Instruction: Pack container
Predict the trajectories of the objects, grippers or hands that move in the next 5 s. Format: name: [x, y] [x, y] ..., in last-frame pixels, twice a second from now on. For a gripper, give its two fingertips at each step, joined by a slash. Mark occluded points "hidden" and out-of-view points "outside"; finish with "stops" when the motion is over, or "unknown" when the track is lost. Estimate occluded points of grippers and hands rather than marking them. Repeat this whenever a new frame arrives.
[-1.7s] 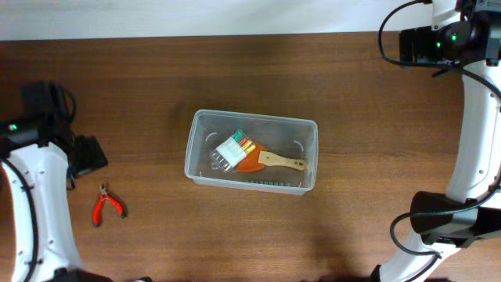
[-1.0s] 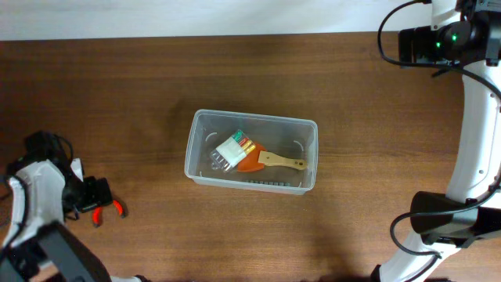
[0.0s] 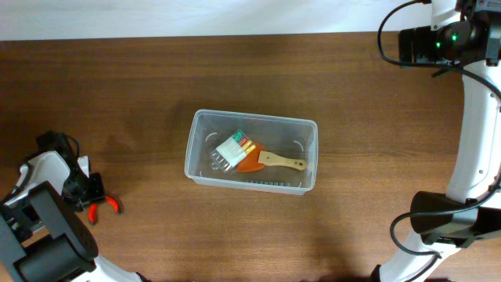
red-handled pliers: [103, 204] [101, 200] [104, 191] [108, 185] [106, 175] [106, 149] [144, 122] [215, 119] [221, 145] stops
clear plastic container: [251, 151] [251, 151] [251, 151] [251, 151] [251, 151] [251, 151] [251, 151] [251, 151] [249, 151] [239, 149] [239, 149]
clear case of coloured screwdrivers: [233, 151] [233, 151] [233, 151] [233, 151] [233, 151] [233, 151] [233, 151] [233, 151] [231, 151] [222, 149] [222, 149]
orange scraper with wooden handle: [267, 159] [267, 159] [267, 159] [267, 159] [267, 159] [267, 159] [267, 159] [267, 159] [265, 158] [256, 156] [256, 156]
strip of metal sockets: [268, 185] [268, 185] [268, 185] [268, 185] [268, 185] [268, 185] [268, 185] [268, 185] [267, 184] [257, 181] [257, 181]
robot's left gripper: [81, 207]/[97, 202] [78, 203]/[97, 197] [88, 194]/[109, 188] [94, 191]/[104, 189] [98, 190]/[101, 190] [103, 190]/[105, 189] [128, 101]/[131, 102] [210, 118]/[213, 120] [210, 140]/[222, 152] [198, 116]/[223, 139] [143, 6]/[186, 27]
robot's right gripper: [402, 50]/[451, 42] [402, 50]/[451, 42] [402, 50]/[451, 42] [402, 50]/[451, 42] [402, 50]/[451, 42] [402, 50]/[451, 42] [402, 50]/[451, 42] [402, 51]/[451, 43] [402, 51]/[451, 43] [402, 51]/[450, 43] [384, 2]/outside

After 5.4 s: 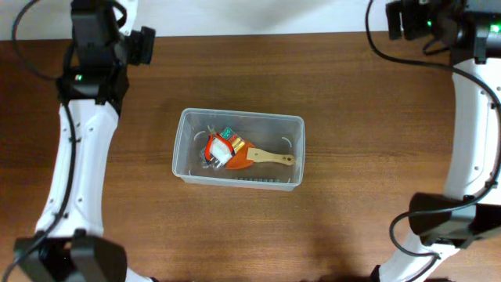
robot's left gripper: [93, 23]/[141, 34] [60, 84]/[112, 78] [89, 138]/[134, 131] [81, 150]/[129, 142] [89, 167]/[136, 160] [98, 187]/[142, 181] [98, 189]/[143, 183] [98, 189]/[143, 183] [98, 189]/[143, 183] [98, 189]/[143, 183] [109, 194]/[158, 194]
robot's right gripper: [391, 16]/[439, 1] [394, 100]/[444, 87] [372, 176]/[418, 167] [362, 185]/[407, 173] [359, 186]/[404, 173] [359, 190]/[404, 177] [348, 178]/[393, 164] [350, 173]/[392, 169] stops

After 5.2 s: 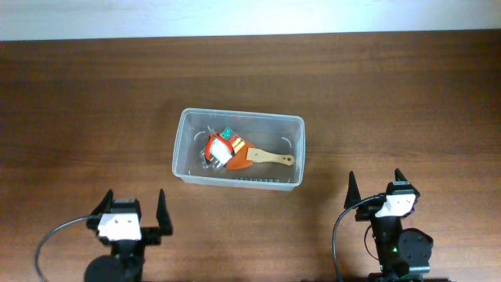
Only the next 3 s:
robot's left gripper: [114, 190]/[161, 189] [128, 181]/[169, 177] [136, 180]/[176, 180] [141, 179]/[182, 182] stops

